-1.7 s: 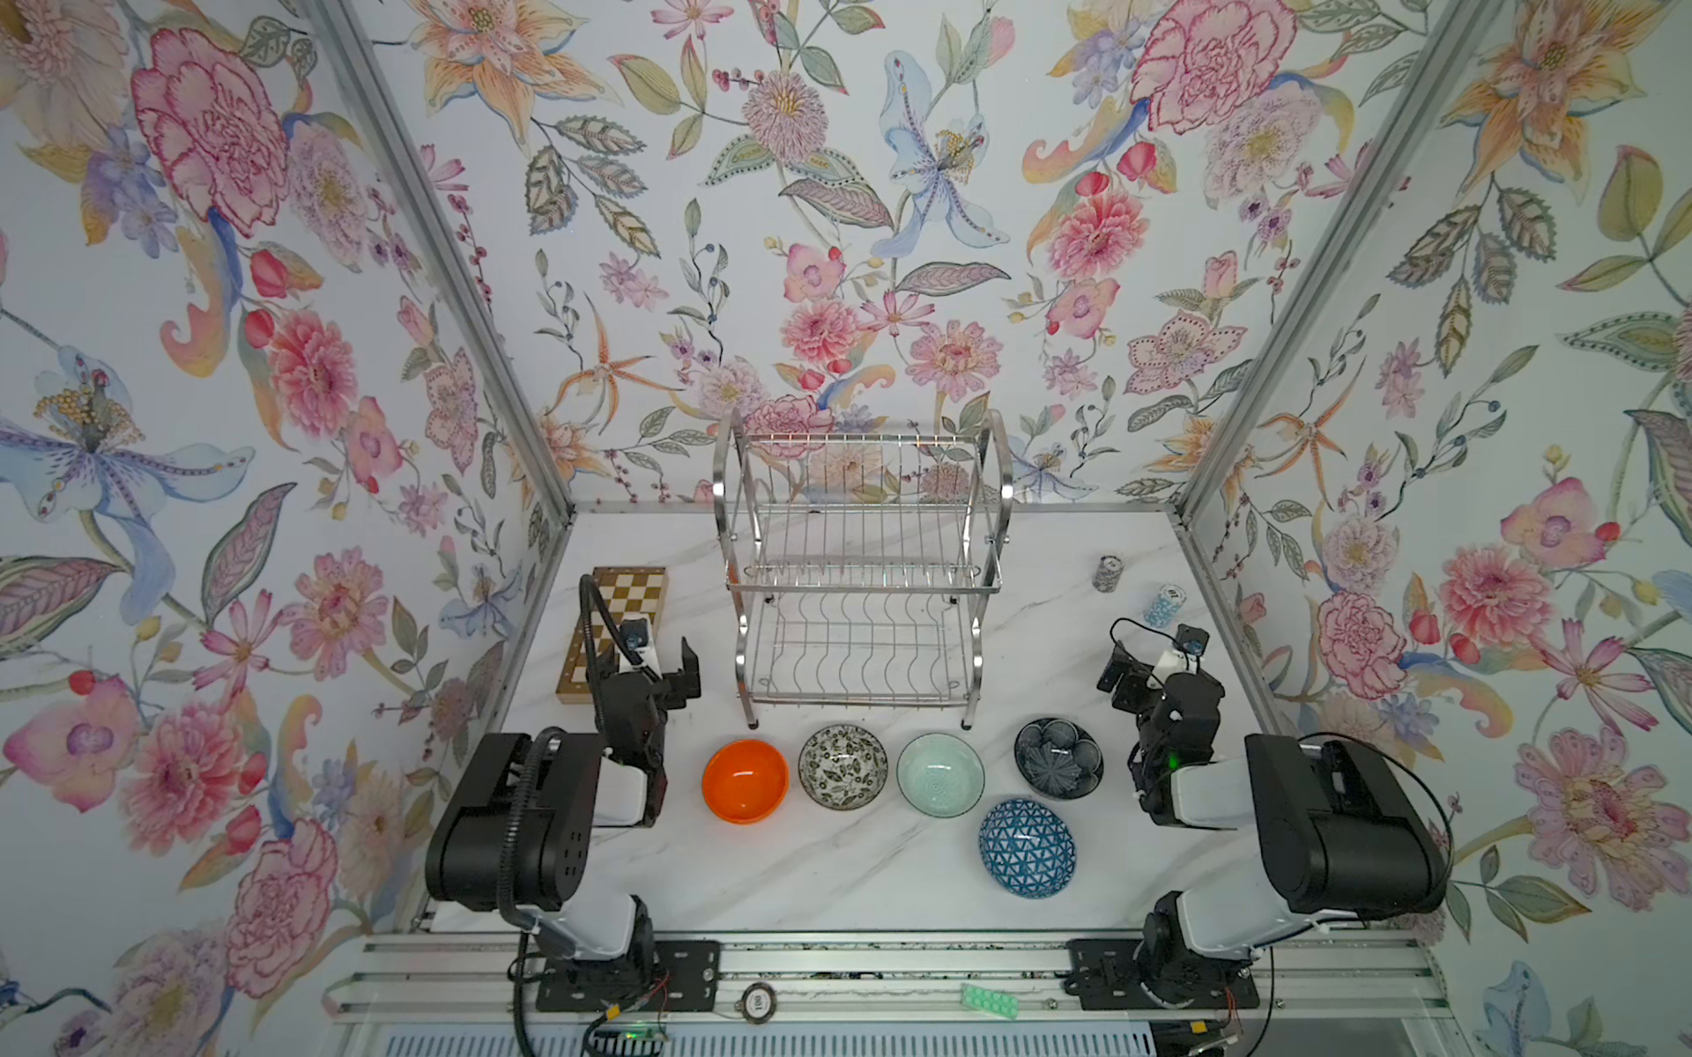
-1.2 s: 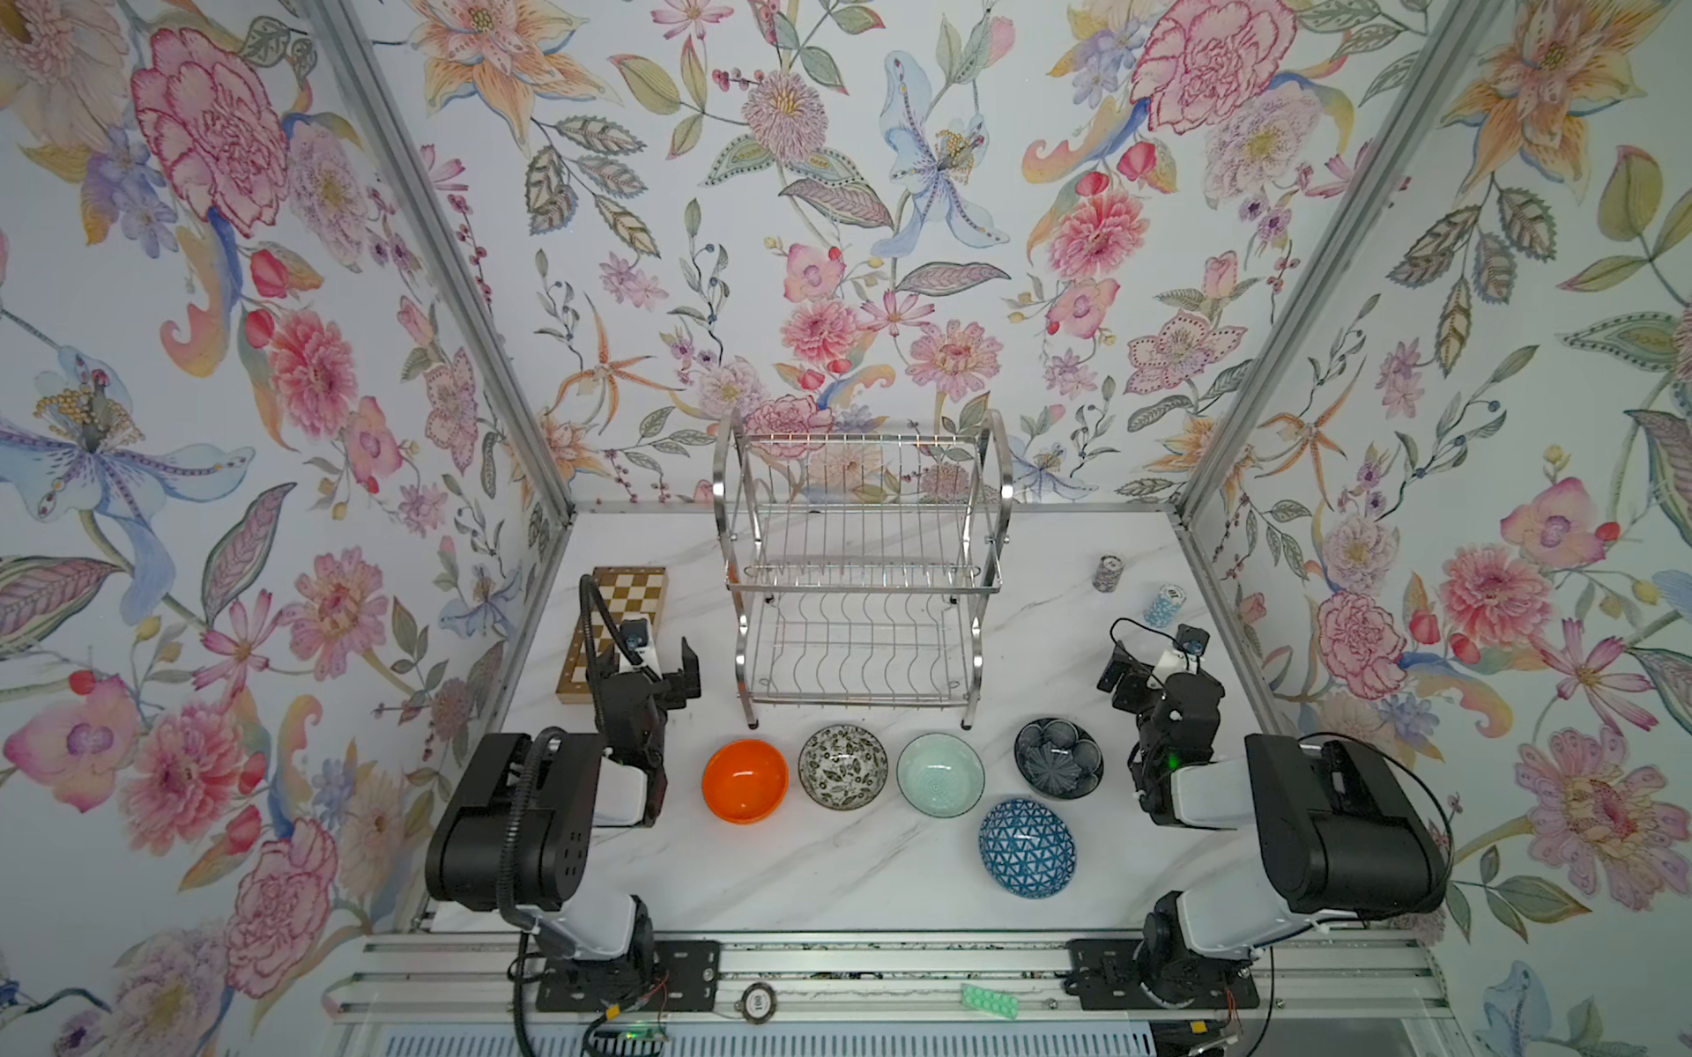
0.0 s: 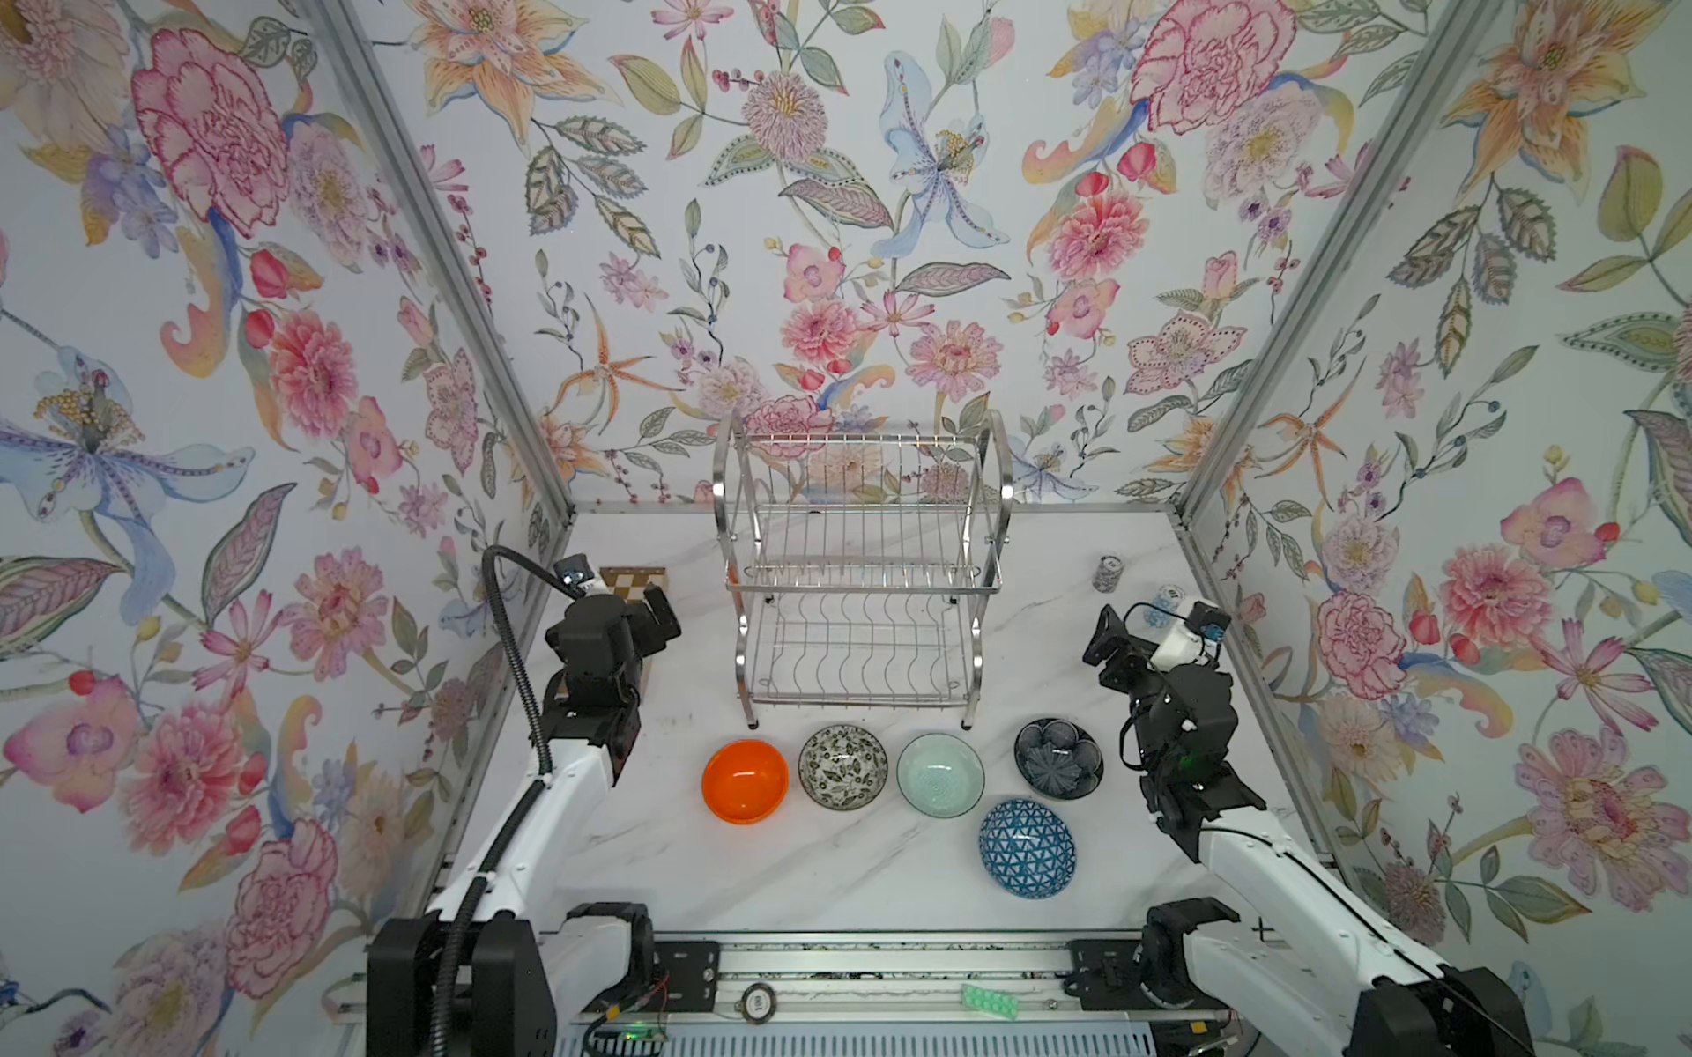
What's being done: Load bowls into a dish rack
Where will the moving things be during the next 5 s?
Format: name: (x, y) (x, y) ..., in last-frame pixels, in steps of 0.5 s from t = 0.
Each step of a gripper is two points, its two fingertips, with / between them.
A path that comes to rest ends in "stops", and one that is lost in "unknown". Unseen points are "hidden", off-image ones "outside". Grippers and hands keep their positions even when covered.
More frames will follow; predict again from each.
chrome two-tier dish rack: (862, 563) (862, 563) (862, 563) (862, 563) (867, 555) (869, 533) (880, 506) (896, 499) stops
robot's left gripper: (583, 613)/(653, 587) (623, 652)/(689, 631) (634, 656)/(698, 637) (634, 656)/(698, 638) (635, 658)/(699, 641) (637, 660)/(701, 643) (640, 662)/(703, 644) (641, 661)/(705, 645) (645, 661)/(708, 645) stops
robot's right gripper: (1107, 609)/(1171, 631) (976, 688)/(1032, 679) (964, 699)/(1006, 691) (964, 673)/(981, 671) (971, 658)/(979, 657) (968, 632)/(976, 631) (975, 605)/(982, 605) (977, 597)/(984, 598) (990, 599)/(997, 599) (974, 574)/(1023, 572) (953, 652)/(1004, 637)

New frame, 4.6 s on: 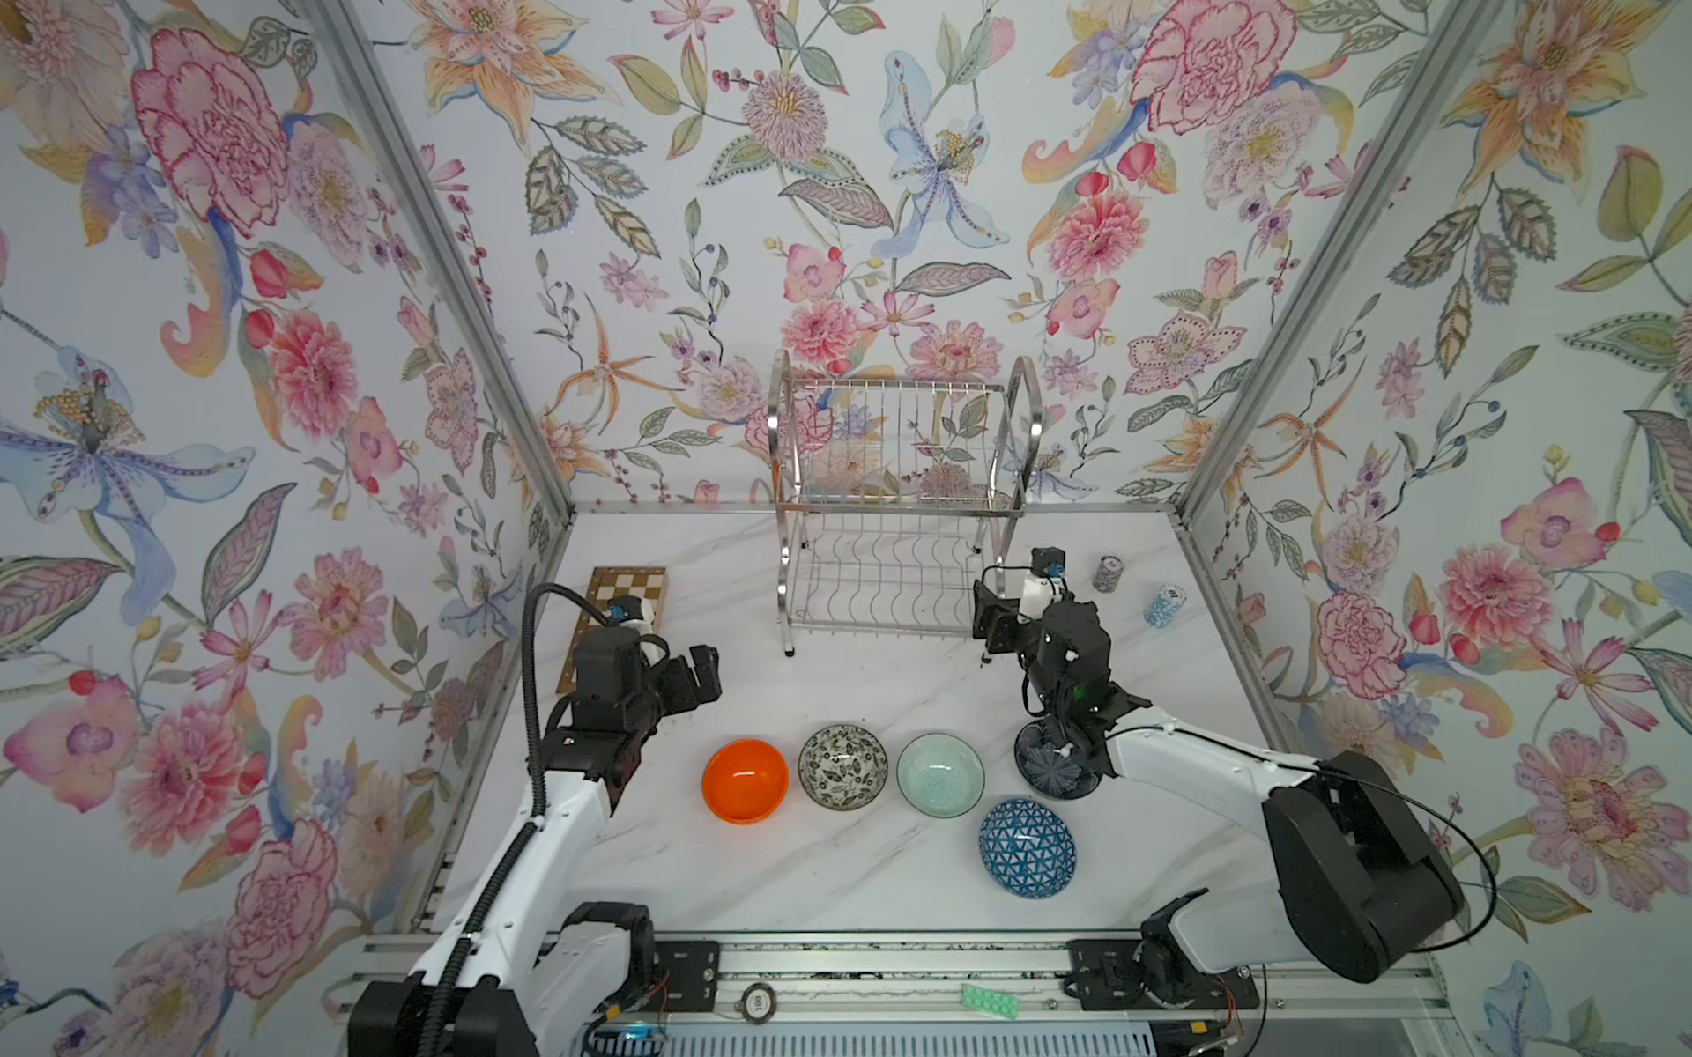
pink bowl with black-and-white leaf pattern inside: (843, 766) (843, 766) (843, 766) (843, 766) (843, 766) (843, 765) (843, 757) (839, 747) (855, 708) (870, 649) (868, 622)
robot's right gripper: (976, 584)/(1029, 581) (939, 674)/(985, 651) (873, 806)/(886, 752) (855, 825)/(853, 784) (851, 818)/(847, 789) (842, 812)/(837, 790) (847, 807)/(846, 801) (841, 797)/(840, 792) (848, 754)/(849, 750) (834, 677)/(837, 674) (848, 619)/(851, 618)

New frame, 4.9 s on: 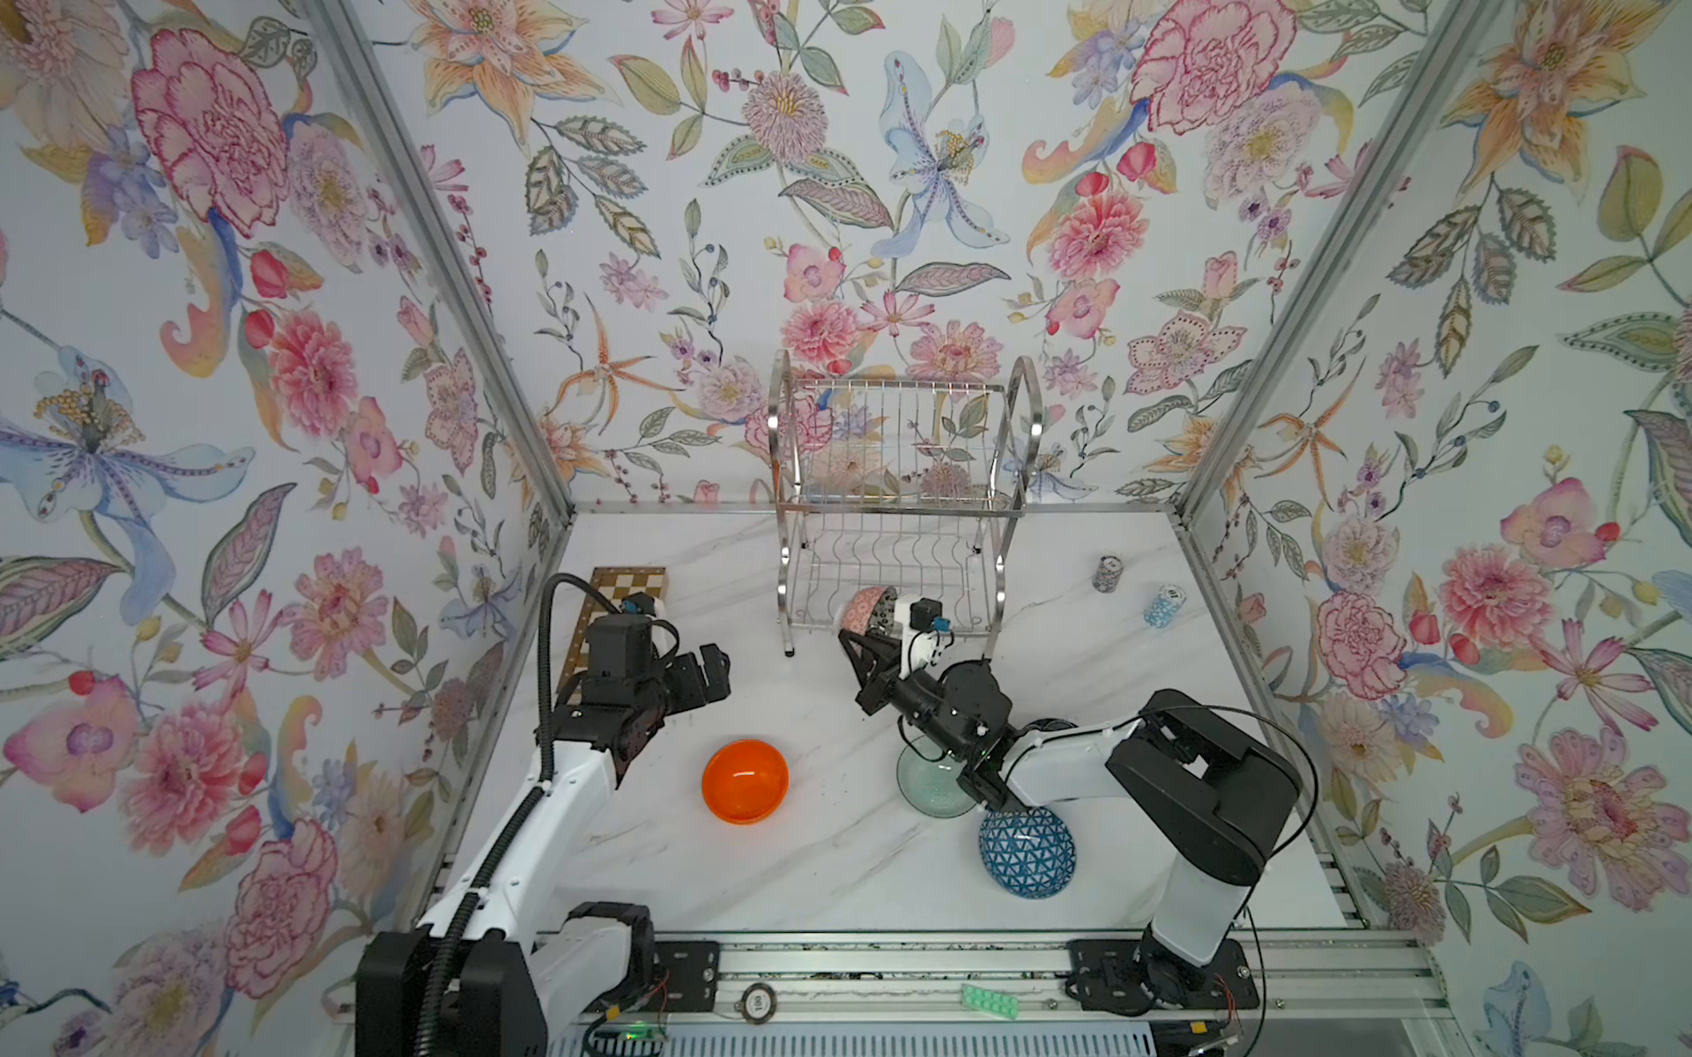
pink bowl with black-and-white leaf pattern inside: (870, 624) (859, 616) (849, 597) (838, 591) (834, 580) (835, 564) (833, 546) stops
robot's right gripper: (842, 632)/(845, 631) (841, 609)/(842, 609) (841, 579)/(842, 580) (837, 567)/(837, 569) (831, 555)/(831, 557) (828, 538)/(828, 540) (834, 514)/(834, 516) (824, 511)/(824, 513) (829, 505)/(829, 507) (823, 507)/(824, 511) (813, 517)/(818, 525)

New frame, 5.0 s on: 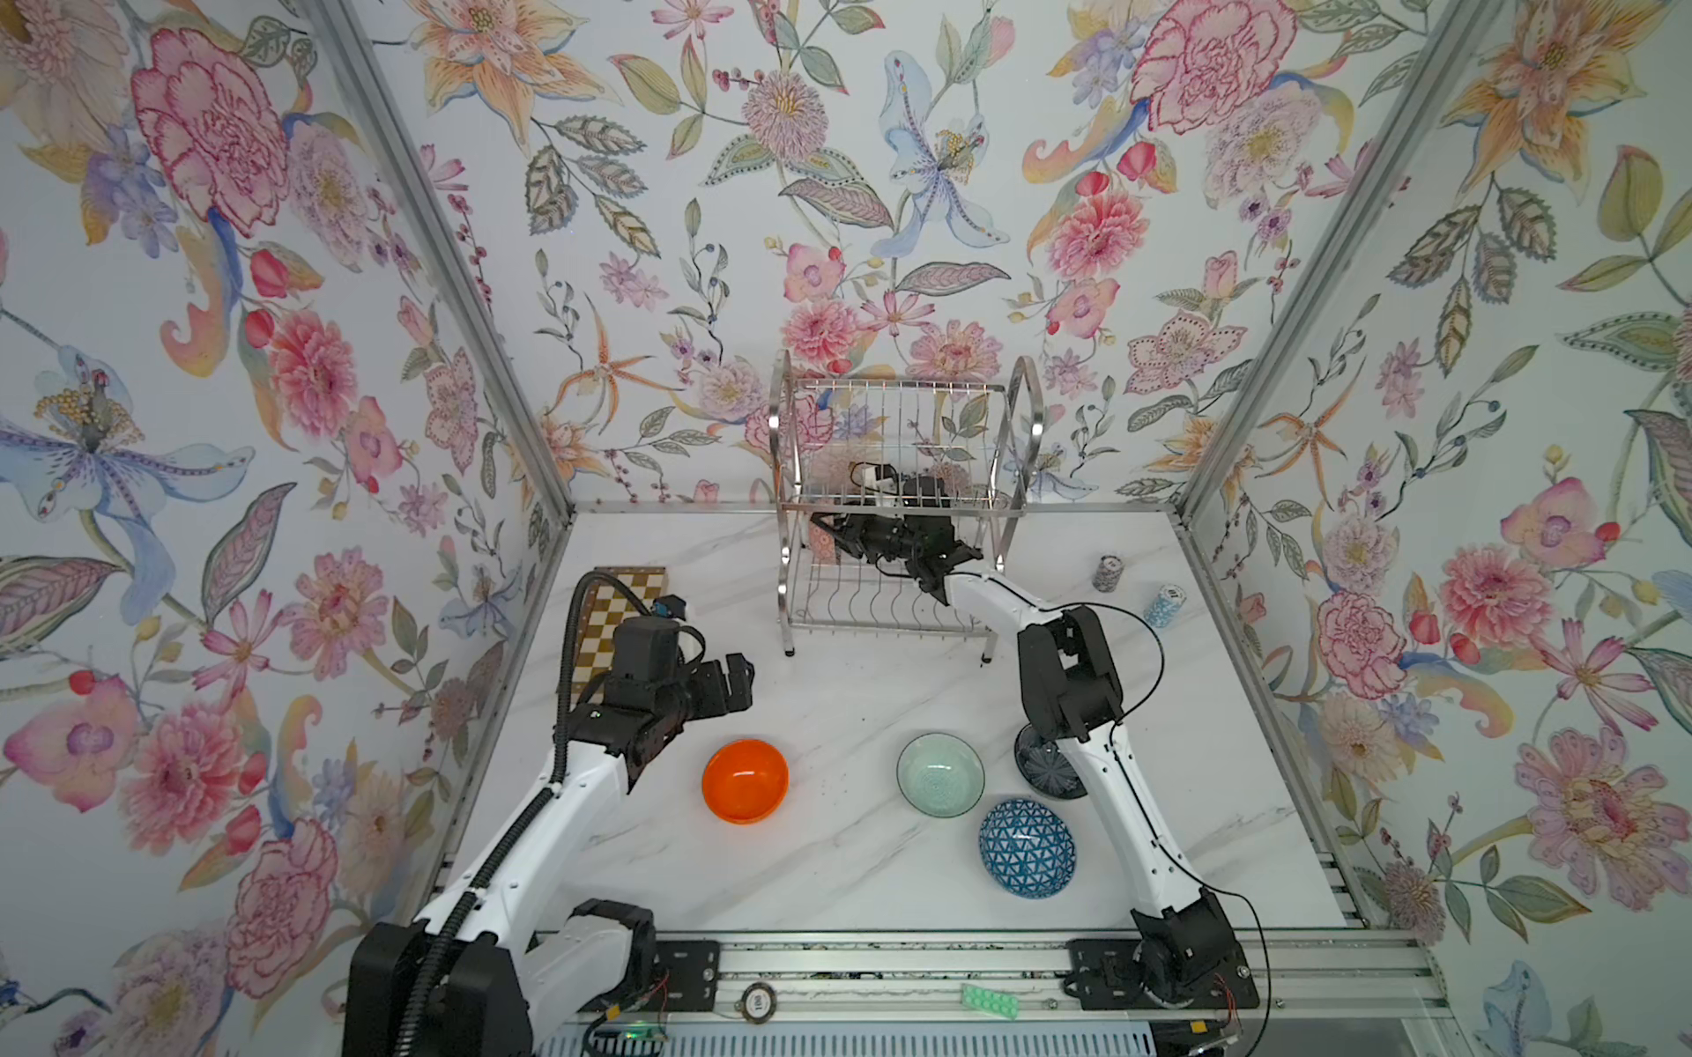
robot's right gripper: (813, 517)/(818, 525) (810, 520)/(824, 539) (809, 516)/(826, 542) (813, 517)/(828, 544) (829, 520)/(842, 547) (839, 518)/(849, 542) (830, 523)/(841, 548) (832, 522)/(841, 554) (822, 526)/(831, 559) (814, 535)/(824, 567) (799, 562)/(811, 592)

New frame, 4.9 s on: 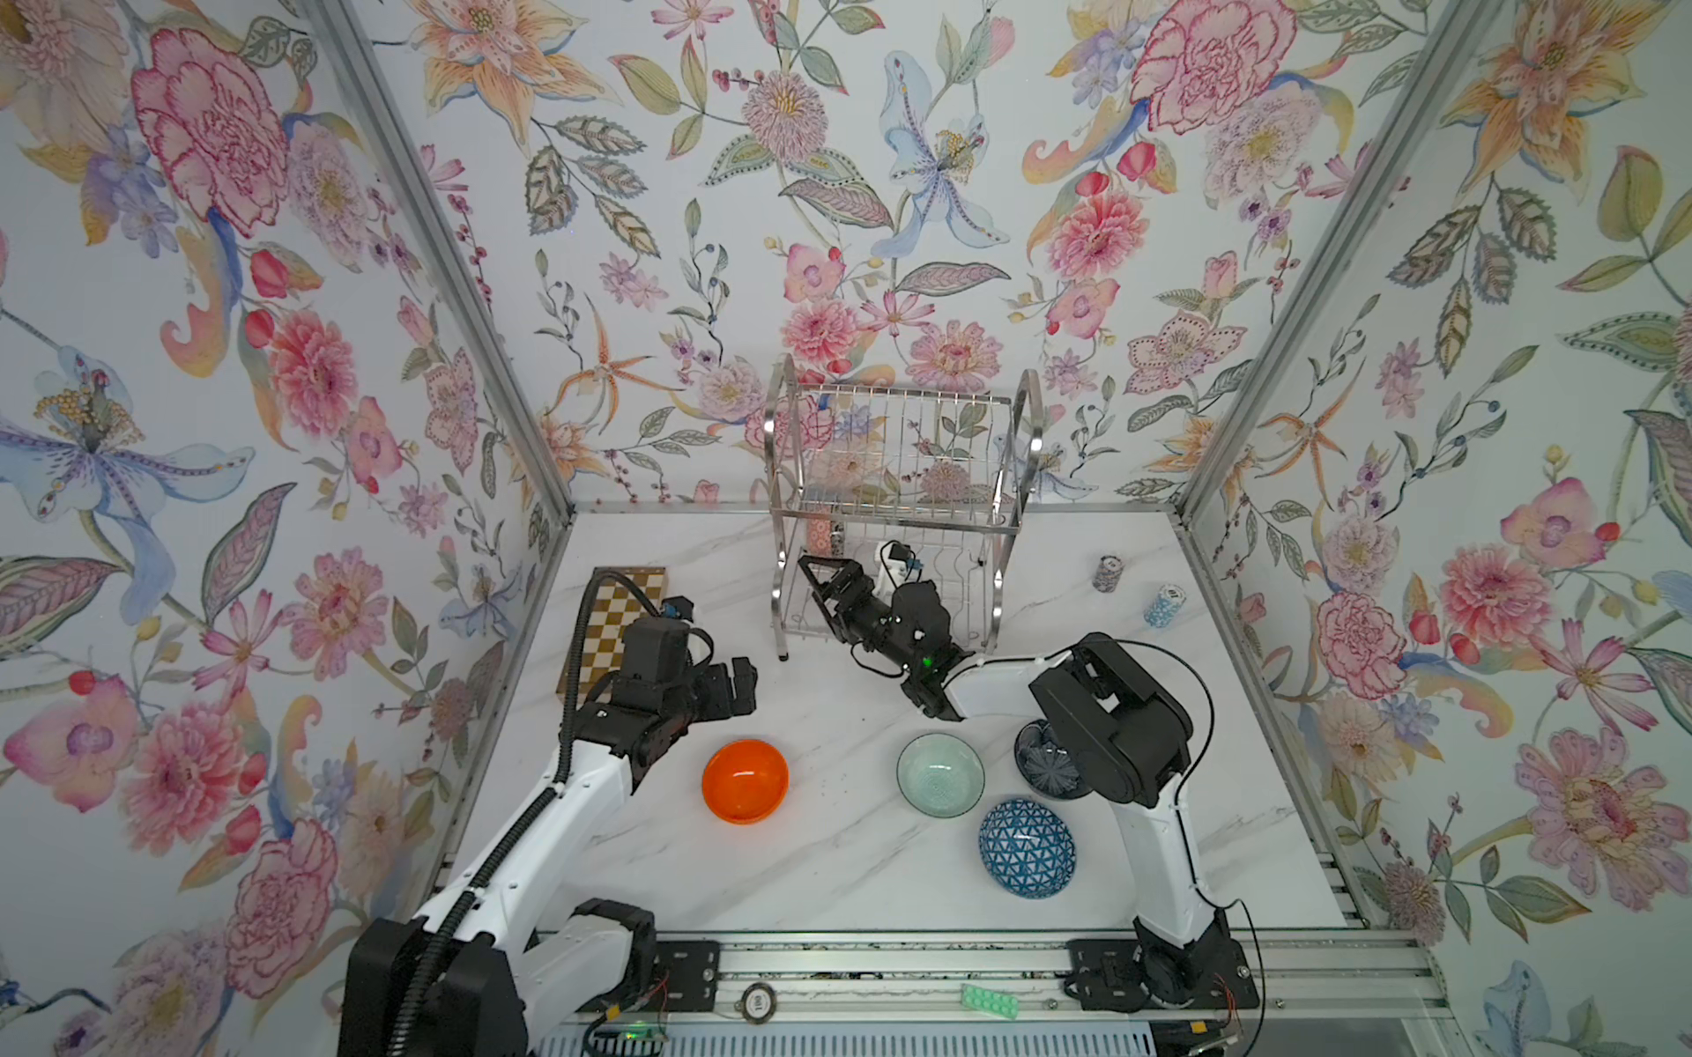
robot's left gripper: (690, 681)/(755, 674) (683, 680)/(749, 672) (655, 678)/(725, 667) (652, 682)/(721, 669) (667, 683)/(733, 671) stops
robot's right gripper: (801, 560)/(813, 590) (785, 586)/(802, 611) (779, 652)/(817, 656) (831, 723)/(871, 679) (812, 802)/(811, 735) (787, 812)/(774, 776) (774, 823)/(762, 800) (773, 828)/(765, 815) (768, 817)/(766, 813) (768, 818)/(766, 815) (768, 817)/(758, 797)

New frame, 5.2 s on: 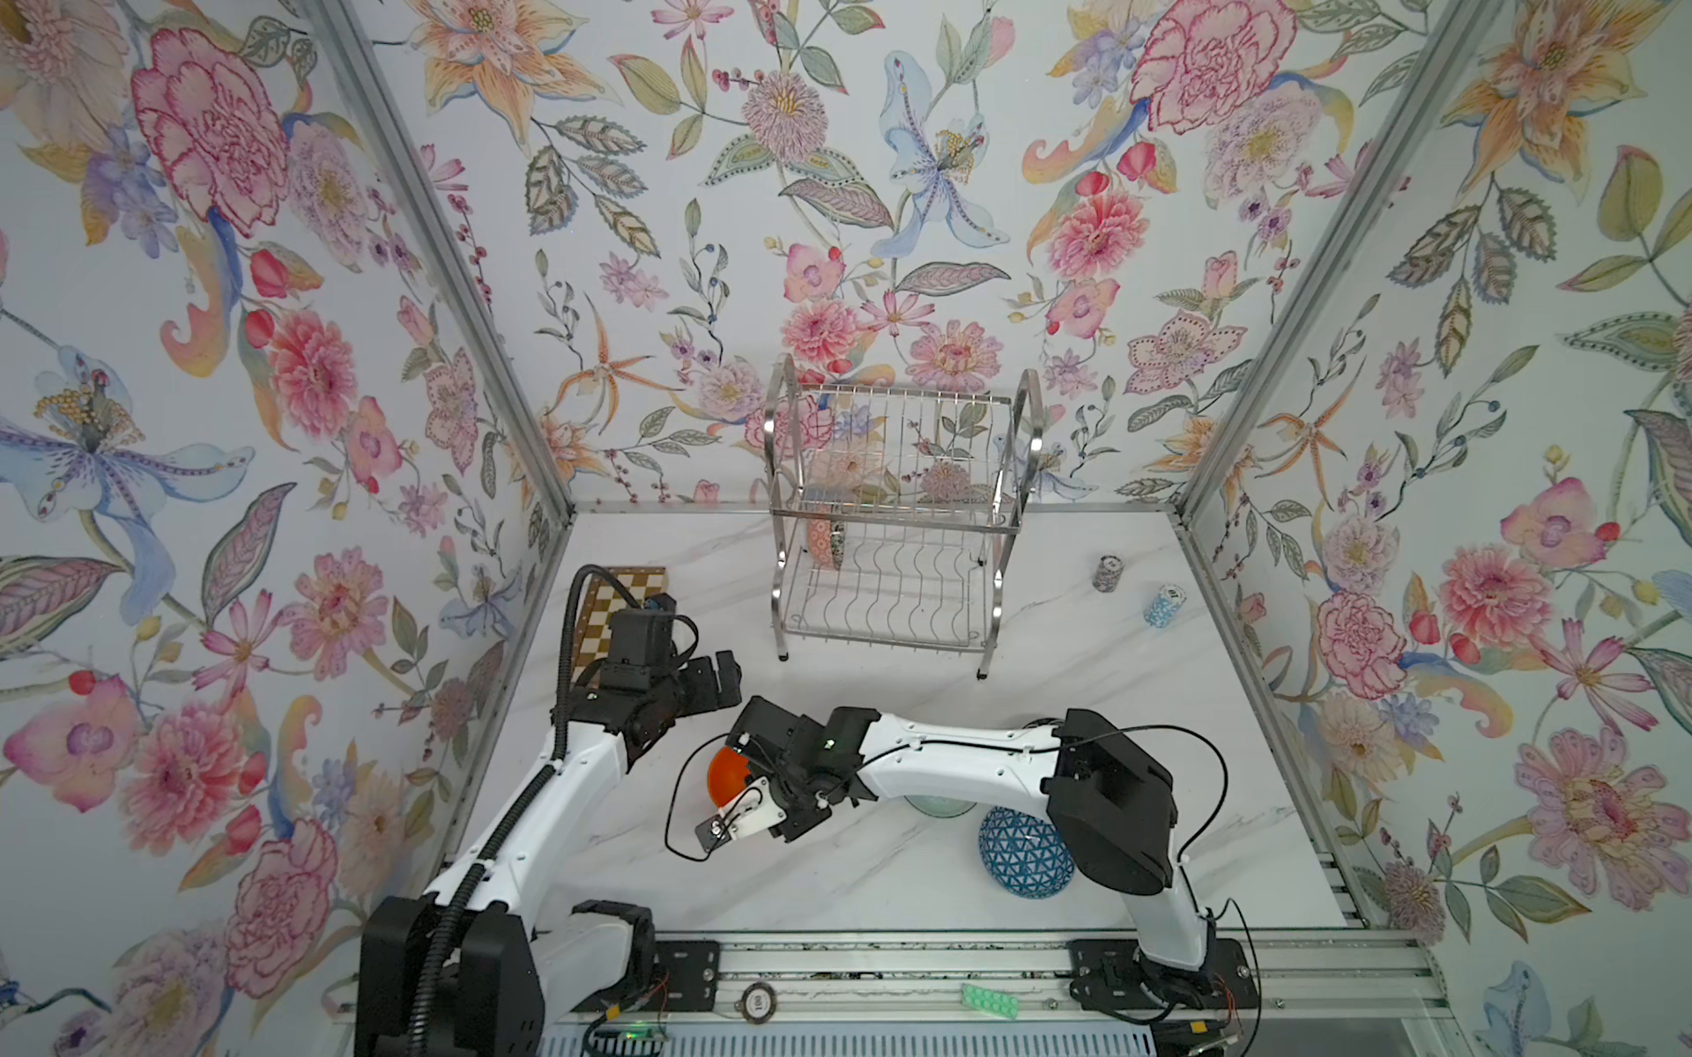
orange bowl: (748, 777) (748, 777) (747, 772) (777, 742) (816, 697) (839, 632) (852, 603) (858, 586) (857, 570) (854, 570) (851, 550)
robot's right gripper: (768, 821)/(755, 798) (764, 814)/(759, 805) (763, 811)/(762, 808) (781, 788)/(781, 784) (801, 740)/(802, 737) (812, 643)/(814, 641) (827, 603)/(829, 603) (845, 577)/(847, 577) (851, 556)/(852, 557) (857, 548)/(857, 549) (855, 526)/(855, 527)

